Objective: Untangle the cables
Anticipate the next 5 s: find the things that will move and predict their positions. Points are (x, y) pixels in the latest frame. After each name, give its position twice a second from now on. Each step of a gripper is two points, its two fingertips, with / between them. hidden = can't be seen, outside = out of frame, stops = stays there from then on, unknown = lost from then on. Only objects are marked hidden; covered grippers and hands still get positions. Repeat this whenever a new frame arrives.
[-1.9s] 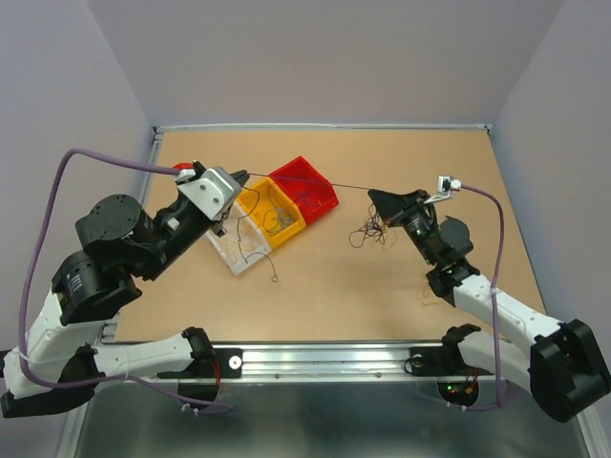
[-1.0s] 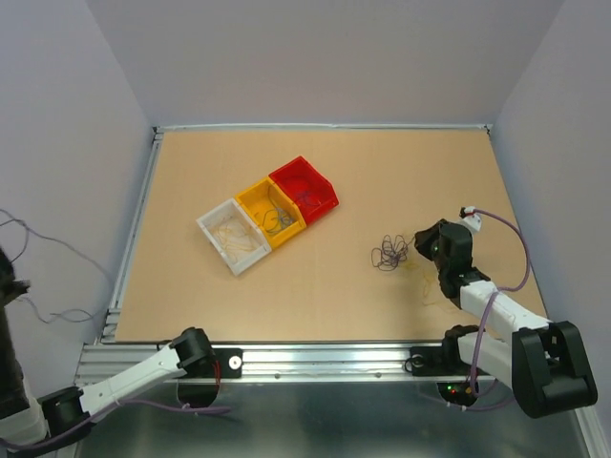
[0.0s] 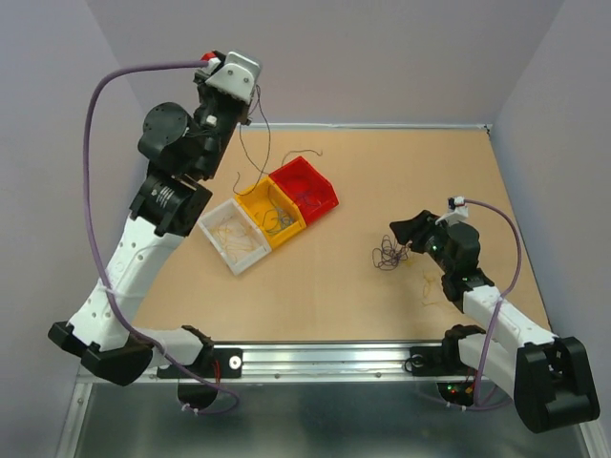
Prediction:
long purple cable: (264, 145) (292, 140) (284, 128) (287, 118) (300, 123) (310, 133) (298, 114) (307, 121) (313, 172) (305, 135) (285, 154)
robot's left gripper: (250, 60)/(250, 60) (289, 92)/(289, 92) (278, 53)/(278, 53) (277, 38)/(277, 38) (291, 52)/(291, 52) (304, 87)/(304, 87) (284, 23)/(284, 23) (303, 41)/(303, 41) (300, 129)/(300, 129) (277, 81)/(277, 81) (275, 98)/(275, 98)

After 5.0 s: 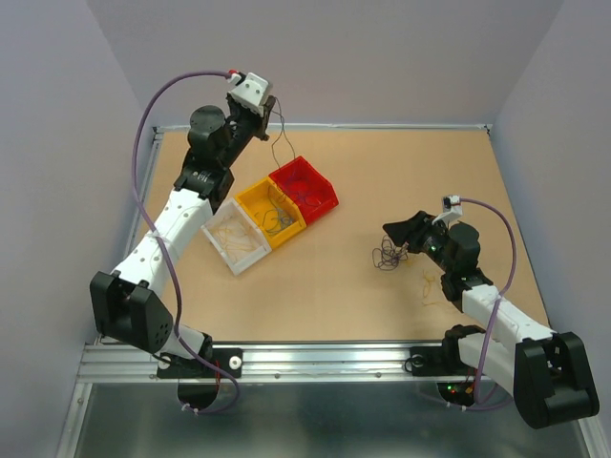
long purple cable: (285, 154) (282, 174) (292, 148) (293, 154) (286, 138) (293, 152) (294, 152) (294, 152) (292, 149) (292, 145) (297, 166)
robot's left gripper: (275, 98)/(275, 98) (285, 130)/(285, 130) (283, 76)/(283, 76) (286, 87)/(286, 87) (275, 61)/(275, 61) (284, 87)/(284, 87) (290, 91)/(290, 91) (289, 93)/(289, 93) (289, 93)/(289, 93) (286, 95)/(286, 95) (279, 131)/(279, 131)
robot's right gripper: (383, 225)/(393, 227) (382, 226)/(393, 228) (381, 226)/(391, 228) (380, 226)/(391, 228) (380, 226)/(391, 228) (347, 236)/(360, 231) (319, 196)/(334, 186) (278, 190)/(297, 175) (261, 182)/(287, 170) (278, 164)/(278, 164) (313, 177)/(313, 177)

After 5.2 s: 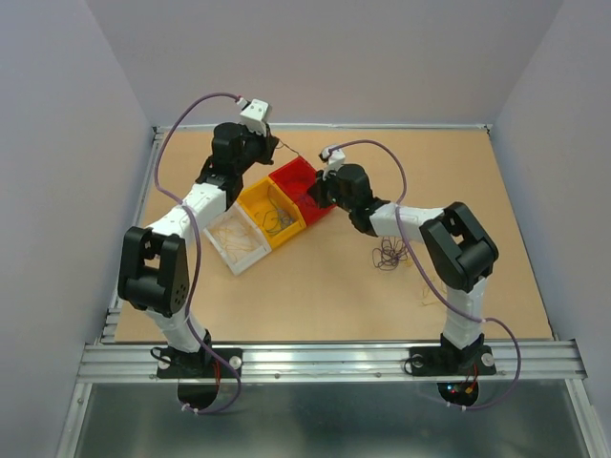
long purple cable: (299, 175) (297, 177) (297, 179) (298, 180) (299, 182) (301, 187) (304, 192) (306, 196) stops
robot's left gripper: (278, 139)/(278, 139) (271, 142)/(271, 142) (267, 140)/(267, 140) (266, 141)/(266, 141) (278, 144)/(278, 144) (287, 153)/(287, 153) (301, 163)/(301, 163) (305, 176)/(305, 176) (304, 184)/(304, 184) (299, 168)/(303, 170) (282, 161)/(288, 164)
robot's right gripper: (309, 189)/(309, 189) (301, 196)/(301, 196) (296, 187)/(296, 187) (297, 197)/(297, 197) (307, 196)/(307, 196) (308, 199)/(309, 199) (304, 198)/(316, 194) (315, 187)/(328, 184) (317, 192)/(317, 192) (309, 186)/(309, 186) (297, 173)/(297, 173)

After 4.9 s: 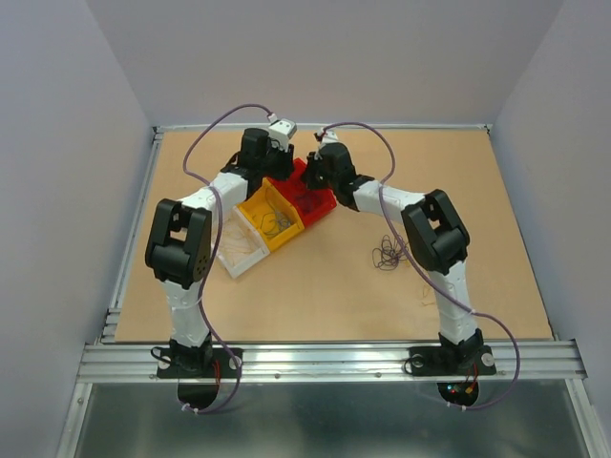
robot's left gripper: (287, 165)/(293, 168) (279, 155)/(285, 157) (276, 155)/(282, 157) (273, 151)/(279, 153) (273, 151)/(279, 153) (282, 157)/(293, 162) (316, 169)/(331, 186) (365, 222)/(372, 246) (372, 239)/(379, 262) (391, 255)/(391, 255) (376, 253)/(376, 253)
robot's right gripper: (302, 176)/(302, 176) (299, 173)/(299, 173) (295, 194)/(295, 194) (292, 196)/(295, 195) (285, 181)/(300, 176) (314, 193)/(344, 189) (373, 231)/(405, 236) (404, 233)/(430, 245) (422, 229)/(445, 245) (424, 231)/(446, 247) (415, 234)/(434, 246)

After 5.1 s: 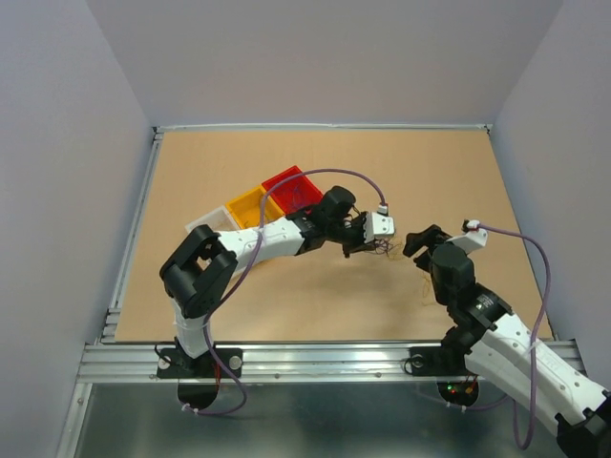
bunched purple cable: (380, 243) (377, 243) (374, 236) (362, 216) (342, 183) (275, 153) (277, 142) (292, 163) (294, 182) (297, 199) (292, 204)
thin yellow cable: (397, 252) (390, 255) (385, 249) (390, 240) (402, 225) (433, 242) (448, 252) (444, 250) (441, 250) (439, 249) (425, 254)
robot's left gripper: (376, 249)/(376, 249) (374, 251)/(374, 251) (369, 241)/(369, 241) (366, 236)/(366, 236) (315, 177)/(315, 177) (272, 154)/(272, 154) (277, 145)/(277, 145) (287, 168)/(287, 168) (286, 189)/(286, 189) (293, 202)/(294, 202) (279, 191)/(291, 201)
robot's right gripper: (409, 234)/(430, 245) (389, 237)/(410, 244) (387, 240)/(396, 242) (397, 237)/(397, 237) (451, 235)/(451, 235) (460, 243)/(460, 243) (460, 247)/(460, 247) (457, 247)/(457, 247) (455, 247)/(455, 247) (452, 245)/(452, 245) (435, 247)/(435, 247)

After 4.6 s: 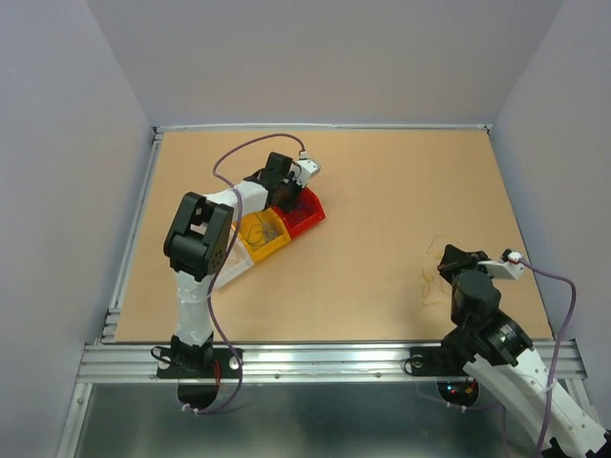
long purple cable: (293, 205) (289, 207) (285, 209) (285, 209) (285, 209) (285, 209) (285, 209) (285, 209) (301, 204) (348, 198) (373, 196)
bunched purple cable: (296, 202) (291, 205) (286, 207) (286, 207) (286, 207) (286, 207) hidden (286, 207) (301, 202) (348, 196) (372, 194)
thin yellow cable: (437, 249) (422, 255) (405, 261) (387, 262) (380, 259) (340, 223) (219, 217) (210, 240) (227, 251) (280, 249) (307, 247)
thin yellow cable: (434, 291) (434, 291) (434, 291) (433, 291) (419, 284) (345, 239) (226, 229) (216, 247) (230, 254) (283, 252) (310, 250)
red bin: (290, 203) (287, 206) (284, 208) (284, 208) (284, 208) (284, 208) (284, 208) (284, 208) (299, 203) (347, 196) (371, 194)
yellow bin: (255, 226) (251, 229) (248, 231) (248, 231) (248, 231) (248, 231) (248, 231) (248, 231) (264, 227) (314, 221) (340, 219)
white bin: (217, 249) (213, 252) (210, 255) (210, 255) (210, 255) (210, 255) (210, 255) (210, 255) (228, 252) (280, 246) (307, 243)
robot's left gripper: (292, 203)/(293, 204) (279, 181)/(292, 192) (280, 189)/(293, 201) (284, 190)/(297, 203) (283, 189)/(297, 202) (213, 160)/(234, 168) (146, 184)/(167, 186) (146, 187)/(165, 188) (142, 180)/(164, 182) (196, 157)/(217, 163) (229, 151)/(247, 155)
robot's right gripper: (449, 244)/(449, 244) (435, 247)/(435, 247) (423, 234)/(442, 246) (410, 254)/(438, 272) (410, 272)/(410, 272) (337, 223)/(337, 223) (219, 218)/(219, 218) (200, 234)/(200, 234) (212, 234)/(212, 234) (295, 232)/(295, 232) (303, 242)/(303, 242)

